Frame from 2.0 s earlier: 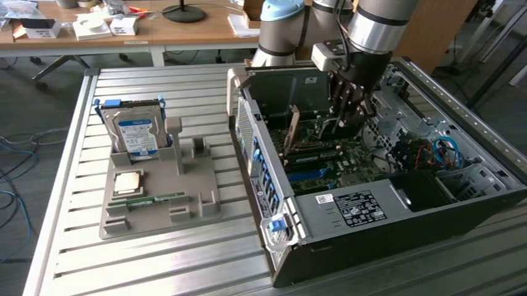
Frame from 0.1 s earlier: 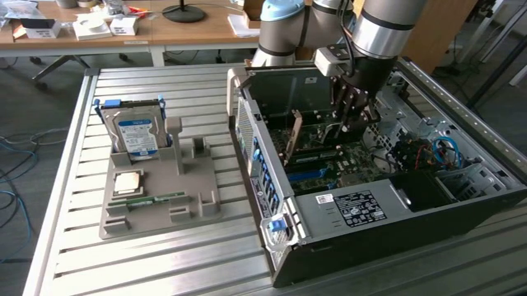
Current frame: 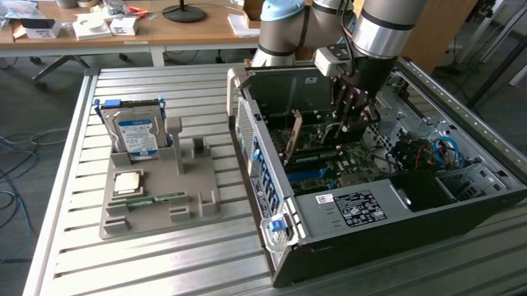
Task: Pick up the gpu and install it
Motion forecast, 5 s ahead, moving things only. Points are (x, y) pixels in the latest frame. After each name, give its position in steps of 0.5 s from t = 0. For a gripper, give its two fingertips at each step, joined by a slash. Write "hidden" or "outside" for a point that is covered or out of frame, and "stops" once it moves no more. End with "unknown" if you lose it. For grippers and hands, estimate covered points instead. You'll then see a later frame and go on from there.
graphics card with metal bracket: (329, 134) (329, 134) (328, 134) (326, 135) (326, 136) (325, 137) (324, 139) (323, 140) (322, 142) stops
gripper: (336, 130)/(340, 136) (336, 130)/(340, 136) (334, 130)/(338, 136) (333, 131)/(337, 137) (333, 131)/(337, 137) (333, 134)/(337, 139) (332, 136)/(336, 142) (332, 137)/(336, 143) (329, 138)/(333, 143) (328, 139)/(332, 145) (327, 141)/(331, 147)

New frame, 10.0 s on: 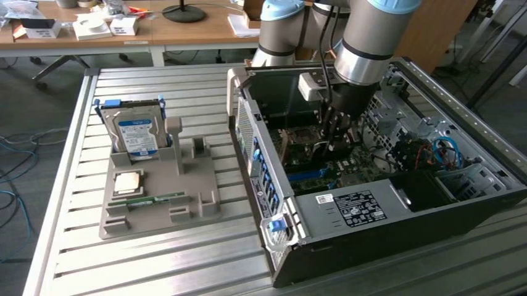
gripper: (325, 148)/(328, 154) (324, 149)/(328, 155) (325, 150)/(328, 156) (324, 150)/(327, 156) (322, 151)/(326, 157) (321, 153)/(324, 159) (320, 154)/(323, 161) stops

